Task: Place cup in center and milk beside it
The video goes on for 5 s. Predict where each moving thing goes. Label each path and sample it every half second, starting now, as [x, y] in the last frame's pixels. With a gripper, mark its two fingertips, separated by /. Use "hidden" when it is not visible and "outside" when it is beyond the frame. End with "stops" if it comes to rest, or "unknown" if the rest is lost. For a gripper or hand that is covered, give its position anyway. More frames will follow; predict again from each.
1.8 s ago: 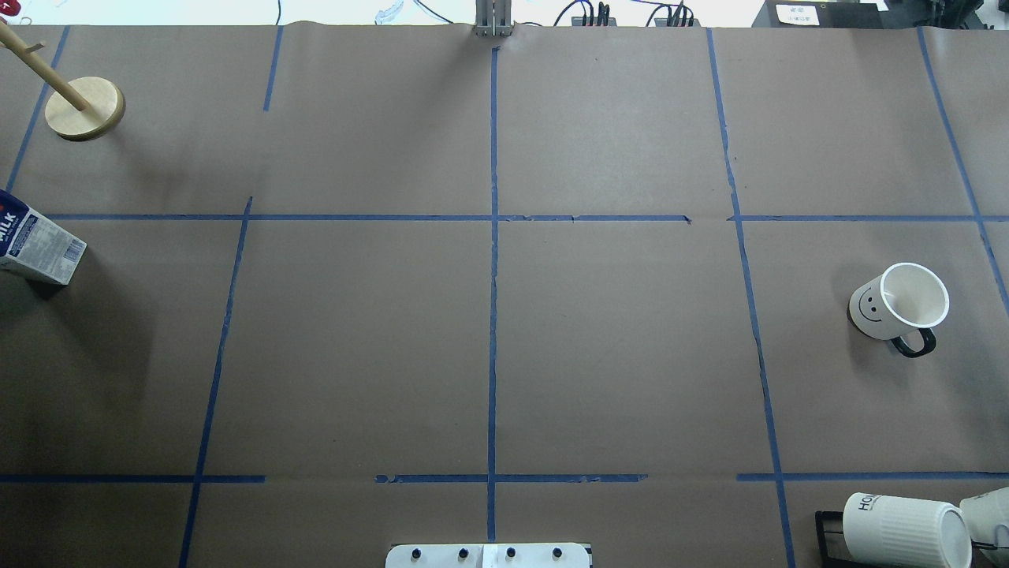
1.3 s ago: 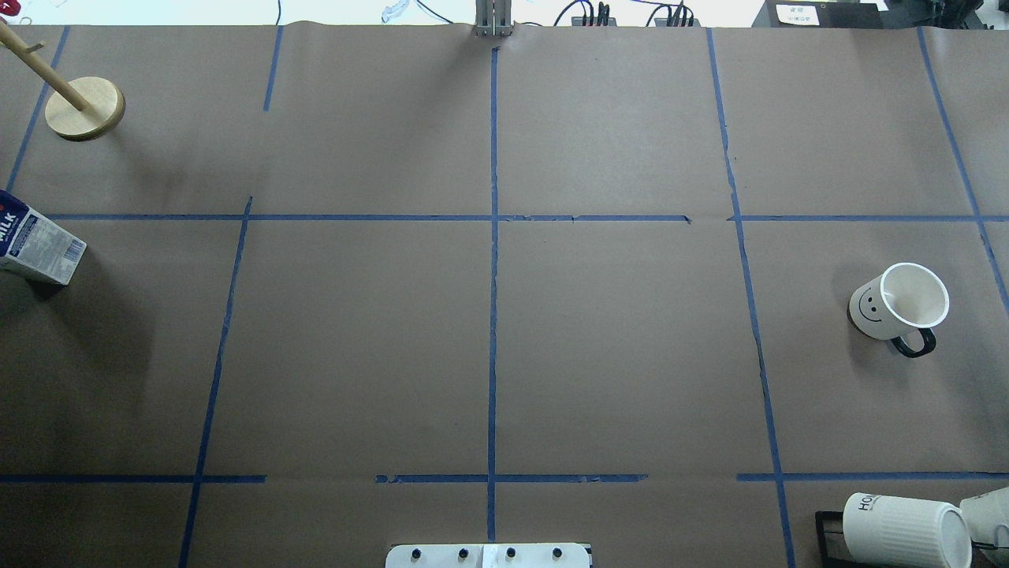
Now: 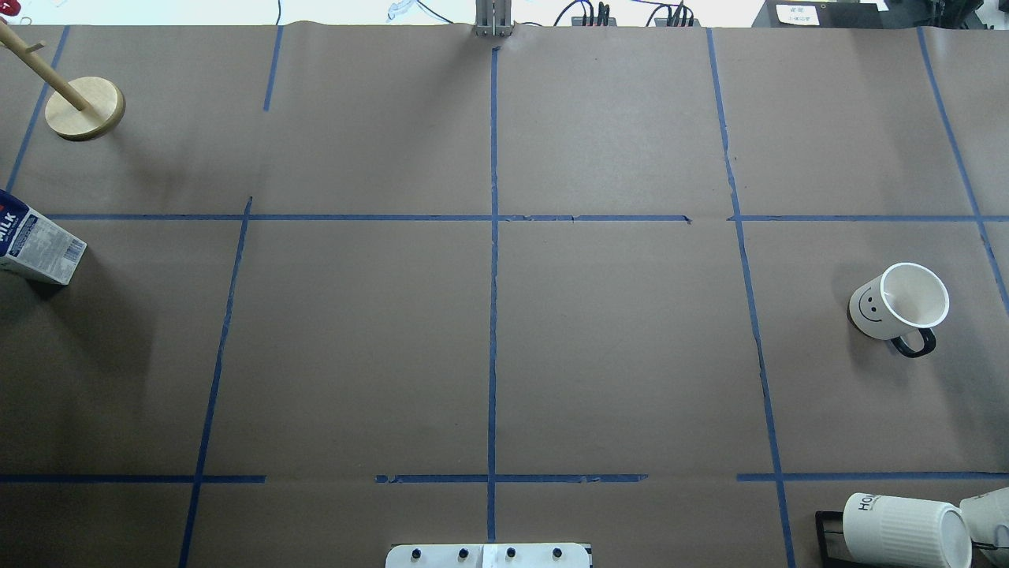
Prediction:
white smiley mug with black handle: [899, 306] [899, 306] [899, 306] [895, 305] [864, 290] [653, 233] [533, 214] [506, 224] stops
robot's right gripper: outside [936, 241]/[990, 245] [917, 276]/[968, 279] [909, 291]/[945, 293] [874, 275]/[877, 275] [656, 223]/[660, 224] [541, 215]/[545, 216] [534, 227]/[540, 228] [529, 189]/[571, 203] [661, 132]/[718, 160] [706, 140]/[761, 165]

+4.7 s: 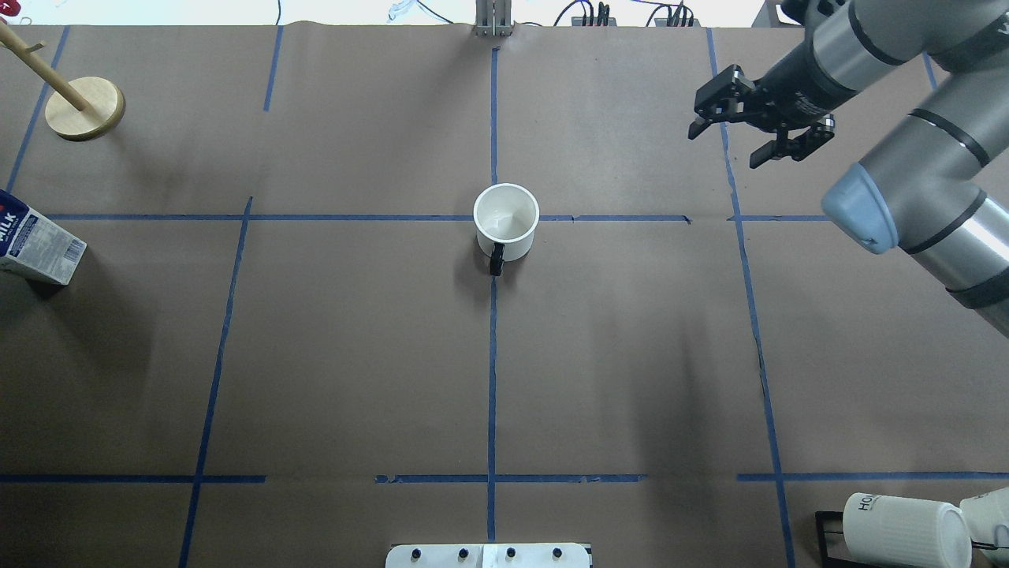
blue and white milk carton: [28, 237] [28, 237] [28, 237] [28, 237] [28, 236] [31, 224] [139, 163] [344, 192] [436, 200] stops
robot's left gripper: outside outside outside outside outside outside [109, 156]/[140, 153] [352, 185]/[382, 181] [419, 188]/[447, 185] [417, 191]/[464, 186] [342, 115]/[413, 103]
robot's right gripper: [691, 135]/[747, 161] [706, 143]/[762, 167] [703, 147]/[758, 171] [700, 148]/[756, 172] [697, 150]/[753, 174] [696, 149]/[752, 173] [697, 148]/[753, 172] [699, 148]/[755, 172] [698, 147]/[754, 171] [696, 145]/[752, 169] [726, 129]/[782, 154]

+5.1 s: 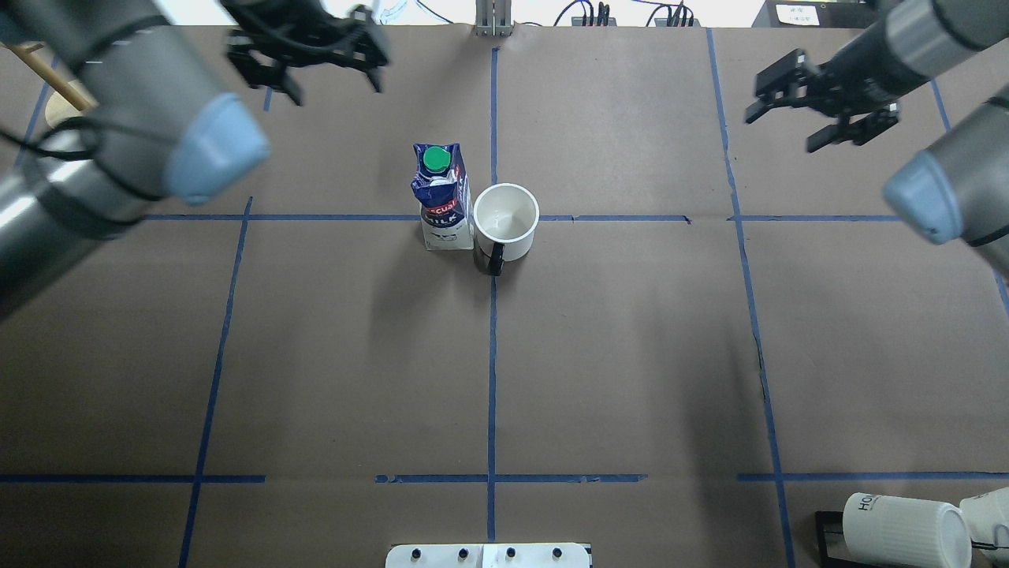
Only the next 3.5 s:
robot's left gripper: [301, 104]/[373, 91] [70, 105]/[139, 104] outside outside outside outside outside outside
robot's right gripper: [750, 120]/[806, 146] [932, 107]/[992, 119] outside outside outside outside stops

